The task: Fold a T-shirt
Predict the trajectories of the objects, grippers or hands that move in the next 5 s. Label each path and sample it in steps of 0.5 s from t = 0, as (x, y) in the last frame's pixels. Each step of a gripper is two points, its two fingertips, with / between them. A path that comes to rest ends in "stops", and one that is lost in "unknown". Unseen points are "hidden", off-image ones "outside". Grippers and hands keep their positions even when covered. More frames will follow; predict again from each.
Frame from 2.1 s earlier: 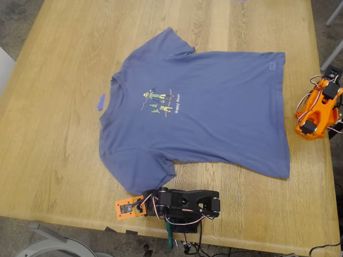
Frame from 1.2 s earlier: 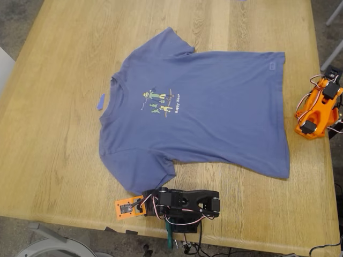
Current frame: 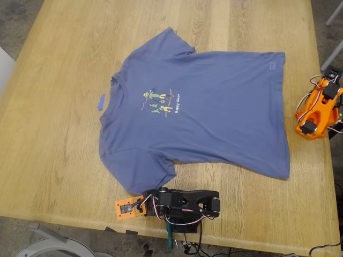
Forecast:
left gripper: (148, 196)/(152, 193) (147, 196)/(151, 193) (144, 197)/(150, 188) (132, 199)/(150, 181) (121, 200)/(149, 173) (118, 188)/(148, 157) (116, 164)/(147, 136) (115, 145)/(145, 122) (111, 144)/(141, 122) (108, 143)/(137, 123) (102, 140)/(132, 121)
right gripper: (311, 96)/(313, 93) (310, 96)/(313, 93) (305, 92)/(311, 89) (300, 78)/(313, 76) (295, 65)/(315, 63) (288, 65)/(302, 55) (266, 81)/(272, 66) (245, 98)/(248, 83) (231, 103)/(233, 89) (216, 108)/(218, 94) (205, 112)/(207, 99)

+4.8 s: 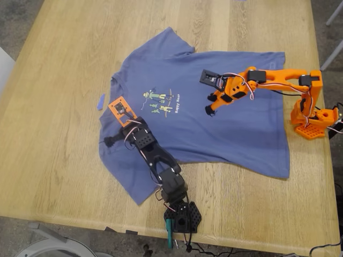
left gripper: (106, 142)/(135, 123) (98, 138)/(127, 119) (91, 142)/(118, 121) (94, 146)/(117, 125) (97, 143)/(115, 128) (99, 138)/(111, 130) (105, 134)/(110, 130) (107, 132)/(112, 128) stops
right gripper: (207, 111)/(210, 98) (201, 114)/(204, 101) (199, 114)/(201, 102) (197, 115)/(200, 103) (196, 118)/(199, 106) (195, 122)/(198, 110) (195, 126)/(198, 114) (197, 129)/(201, 117) (196, 132)/(201, 120) (195, 134)/(198, 127) (195, 135)/(198, 132)

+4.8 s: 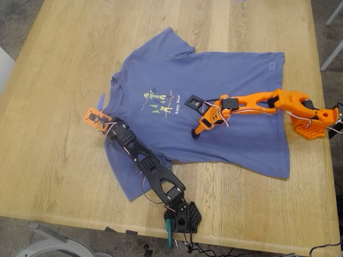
blue T-shirt: (192, 111) (194, 112) (195, 112) (196, 112) (197, 112) (198, 111) (203, 101) (208, 91) (214, 85) (217, 85) (218, 86)
left gripper: (107, 132)/(112, 128) (112, 129)/(117, 126) (117, 126)/(122, 123) (123, 121)/(128, 118) (129, 115)/(134, 112) (135, 109)/(139, 107) (166, 101)/(171, 99) (197, 92)/(202, 91) (226, 88)/(231, 88) (239, 98)/(245, 99) (248, 113)/(254, 115)
right gripper: (193, 135)/(197, 131) (196, 136)/(199, 133) (199, 137)/(201, 135) (201, 134)/(203, 132) (203, 129)/(205, 127) (205, 122)/(206, 119) (205, 97)/(206, 94) (204, 72)/(206, 70) (206, 57)/(207, 55) (208, 57)/(210, 55) (209, 57)/(210, 55)

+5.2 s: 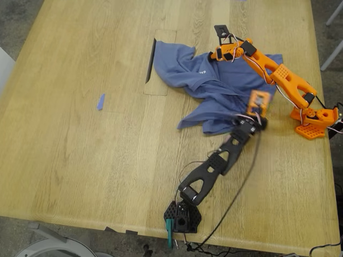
blue T-shirt: (219, 86) (219, 86) (219, 86) (219, 86) (219, 86) (218, 86) (217, 85) (214, 81) (210, 77) (206, 73) (215, 70)
left gripper: (252, 118)/(258, 120) (235, 114)/(254, 122) (232, 109)/(250, 125) (232, 105)/(243, 123) (232, 105)/(238, 121) (233, 108)/(234, 118) (228, 109)/(229, 115) (217, 103)/(220, 108) (207, 95)/(210, 99) (196, 86)/(199, 90) (206, 70)/(212, 73)
right gripper: (209, 57)/(211, 55) (210, 58)/(212, 56) (211, 58)/(213, 56) (211, 58)/(213, 56) (211, 58)/(213, 56) (211, 58)/(212, 55) (210, 56)/(212, 54) (212, 53)/(213, 50) (214, 48)/(215, 46) (216, 44)/(217, 41) (229, 32)/(230, 28)

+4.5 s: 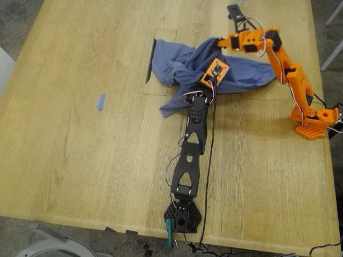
blue T-shirt: (206, 73) (215, 70) (224, 67) (234, 68) (246, 74) (250, 80) (249, 83) (264, 93) (266, 108) (269, 116) (265, 122)
left gripper: (196, 86)/(199, 90) (206, 70)/(212, 73) (215, 54)/(224, 57) (218, 52)/(230, 58) (215, 73)/(229, 80) (216, 86)/(231, 94) (213, 94)/(228, 104) (229, 108)/(241, 121) (232, 127)/(241, 142) (235, 141)/(243, 159) (236, 143)/(244, 159)
right gripper: (216, 44)/(217, 41) (229, 32)/(230, 28) (242, 19)/(243, 16) (263, 10)/(265, 6) (281, 10)/(283, 6) (289, 11)/(292, 7) (295, 11)/(297, 8) (312, 22)/(314, 18) (311, 43)/(312, 38) (314, 55)/(315, 50) (307, 63)/(308, 57)

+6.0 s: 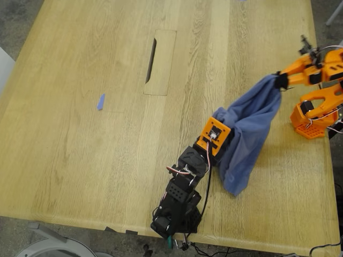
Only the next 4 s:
blue T-shirt: (244, 134) (234, 134) (227, 131) (219, 126) (205, 116) (193, 108) (191, 104) stops
left gripper: (221, 120)/(229, 126) (201, 112)/(210, 115) (180, 106)/(189, 107) (164, 102)/(173, 101) (148, 96)/(156, 94) (136, 90)/(144, 88) (134, 90)/(142, 87) (134, 91)/(142, 88) (139, 94)/(147, 91)
right gripper: (276, 82)/(277, 78) (254, 83)/(255, 80) (239, 81)/(240, 77) (226, 77)/(226, 73) (205, 66)/(206, 63) (190, 59)/(191, 56) (188, 54)/(189, 51) (189, 51)/(191, 48) (197, 51)/(198, 48)

